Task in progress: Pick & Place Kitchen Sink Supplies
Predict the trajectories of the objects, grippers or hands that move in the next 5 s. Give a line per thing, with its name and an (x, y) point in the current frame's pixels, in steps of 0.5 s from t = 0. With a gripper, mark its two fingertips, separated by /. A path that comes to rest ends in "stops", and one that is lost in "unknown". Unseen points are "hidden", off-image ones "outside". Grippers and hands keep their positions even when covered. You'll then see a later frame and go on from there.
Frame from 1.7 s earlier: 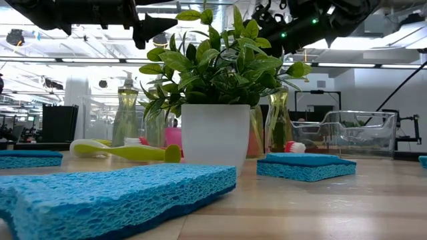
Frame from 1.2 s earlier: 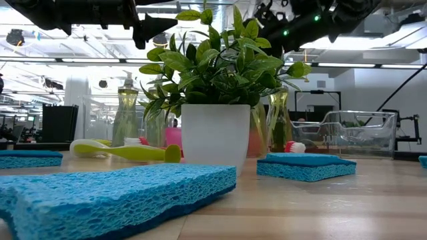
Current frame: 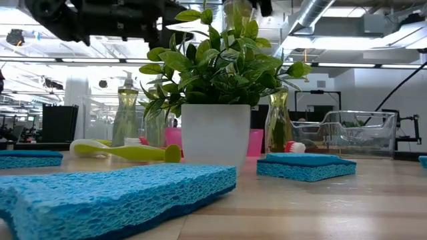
yellow-green soap bottle: (239, 32) (231, 31) (223, 29) (215, 28) (215, 28) (215, 28) (213, 28) (203, 28) (180, 23) (155, 15) (136, 19)
robot's left gripper: (195, 35)/(200, 17) (217, 37)/(224, 22) (225, 37)/(233, 21) (226, 35)/(231, 25) (226, 34)/(231, 24) (226, 35)/(231, 25) (226, 35)/(231, 25) (219, 20)/(223, 9) (191, 3)/outside outside (146, 8)/(152, 2)
robot's right gripper: outside outside outside outside outside outside outside outside outside (252, 13)/(255, 25) (253, 34)/(258, 43)

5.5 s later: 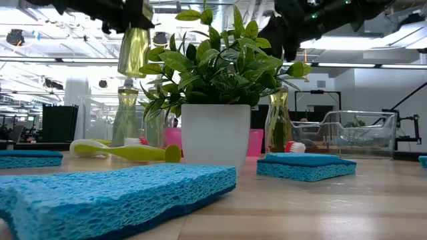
yellow-green soap bottle: (136, 38) (144, 67) (151, 93) (154, 106) (154, 109) (153, 112) stops
robot's left gripper: (146, 31)/(153, 28) (153, 61)/(162, 61) (162, 76)/(170, 75) (164, 81)/(173, 80) (156, 96)/(168, 94) (152, 96)/(164, 95) (149, 92)/(161, 91) (149, 95)/(161, 94) (151, 94)/(162, 93) (151, 92)/(164, 91) (152, 90)/(165, 89)
robot's right gripper: (253, 31)/(257, 42) (253, 29)/(256, 40) (253, 29)/(256, 40) (253, 30)/(257, 41) (255, 36)/(258, 46) (260, 27)/(263, 38) (268, 31)/(269, 42) (269, 34)/(271, 45) stops

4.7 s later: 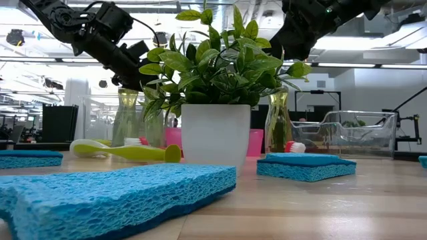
robot's left gripper: (151, 92)/(164, 91) (155, 89)/(168, 86) (156, 89)/(169, 86) (155, 85)/(168, 81) (155, 79)/(168, 73) (146, 51)/(158, 40) (160, 27)/(160, 5) (166, 20)/outside stops
robot's right gripper: (270, 36)/(271, 47) (271, 37)/(272, 48) (271, 37)/(272, 48) (271, 37)/(272, 48) (281, 17)/(282, 28) (297, 28)/(305, 33) (297, 49)/(305, 51) (301, 55)/(308, 56) (302, 45)/(310, 48) (300, 53)/(309, 56) (286, 59)/(294, 61)

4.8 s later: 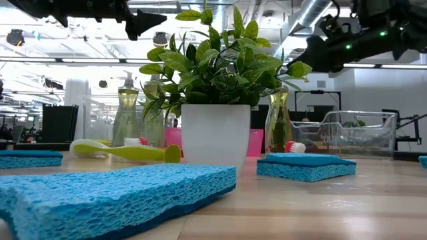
yellow-green soap bottle: (278, 116) (278, 116) (278, 116) (278, 116) (279, 110) (280, 103) (276, 76) (260, 38) (223, 28) (196, 31) (178, 35)
red dish brush with white bristles: (290, 149) (290, 149) (290, 149) (290, 149) (297, 149) (304, 149) stops
robot's left gripper: (167, 18)/outside (167, 18)/outside (167, 18)/outside (167, 18)/outside (167, 18)/outside (167, 18)/outside (173, 9)/outside (183, 20)/outside (188, 28)/(185, 3) (190, 23)/outside (194, 14)/outside
robot's right gripper: (292, 56)/(300, 58) (276, 66)/(285, 67) (263, 74)/(273, 74) (265, 73)/(273, 73) (267, 73)/(272, 74) (271, 59)/(275, 59) (278, 23)/(282, 25) outside outside outside outside

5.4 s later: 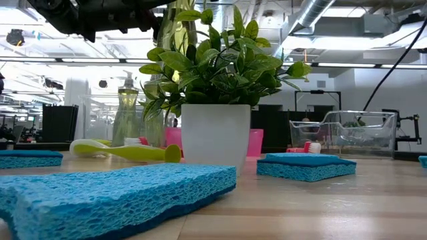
yellow-green soap bottle: (178, 35) (178, 35) (177, 35) (177, 35) (177, 35) (173, 35) (160, 41) (145, 48) (130, 56) (125, 61) (126, 64)
robot's left gripper: (195, 16)/outside (194, 13)/outside (194, 14)/outside (194, 14)/outside (194, 14)/outside (192, 12)/outside (164, 10)/outside (132, 30)/(141, 26) (122, 38)/(133, 36) (130, 56)/(141, 54) (129, 53)/(141, 52)

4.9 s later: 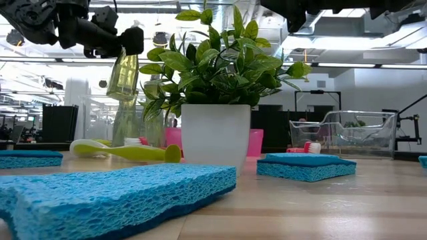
yellow-green soap bottle: (126, 64) (125, 65) (130, 73) (131, 79) (133, 86) (133, 90) (133, 92) (133, 95) (132, 97) (129, 99) (123, 99)
robot's left gripper: (129, 53)/(141, 52) (126, 54)/(138, 53) (132, 62)/(144, 61) (136, 73)/(148, 72) (134, 76)/(146, 76) (133, 75)/(146, 75) (132, 76)/(146, 75) (129, 80)/(144, 80) (131, 83)/(147, 83) (128, 83)/(144, 84) (119, 79)/(138, 84)

